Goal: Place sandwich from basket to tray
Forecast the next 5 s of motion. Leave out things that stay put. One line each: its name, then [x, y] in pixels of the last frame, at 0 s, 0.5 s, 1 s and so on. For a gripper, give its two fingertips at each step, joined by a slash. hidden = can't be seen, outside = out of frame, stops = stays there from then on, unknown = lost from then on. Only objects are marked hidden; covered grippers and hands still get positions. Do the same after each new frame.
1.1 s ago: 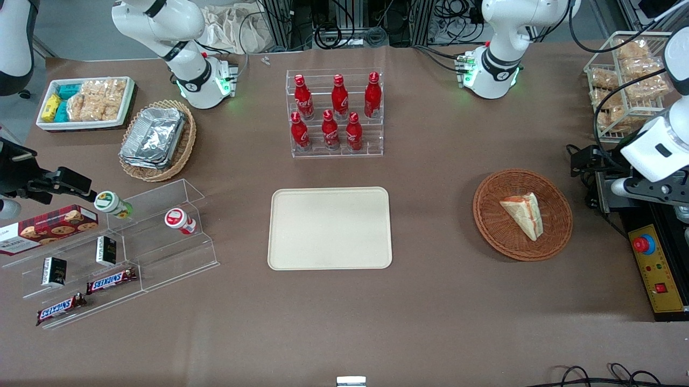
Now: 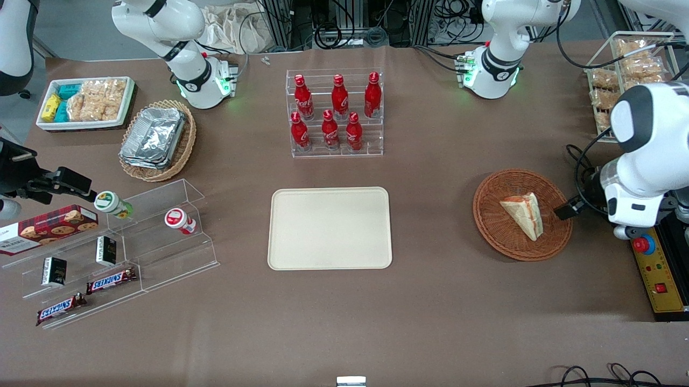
triangular sandwich: [524, 214] [524, 214] [524, 214] [524, 214] [526, 216] [539, 214] [484, 216] [416, 221] [370, 225] hidden hidden
gripper: [558, 213]/[585, 193] [536, 214]/[554, 190] [527, 213]/[544, 190] [521, 217]/[537, 196] [524, 214]/[529, 205] [540, 211]/[543, 206] [496, 209]/[501, 205] [391, 221]/[396, 218] [370, 217]/[375, 216] [365, 220]/[381, 217] [365, 234]/[395, 226]

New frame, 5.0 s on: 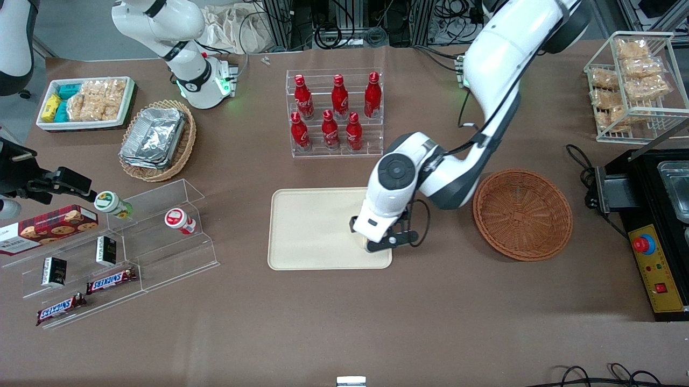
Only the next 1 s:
gripper: [361, 232]/[391, 225] [450, 245]/[483, 229] [517, 218]/[552, 205]

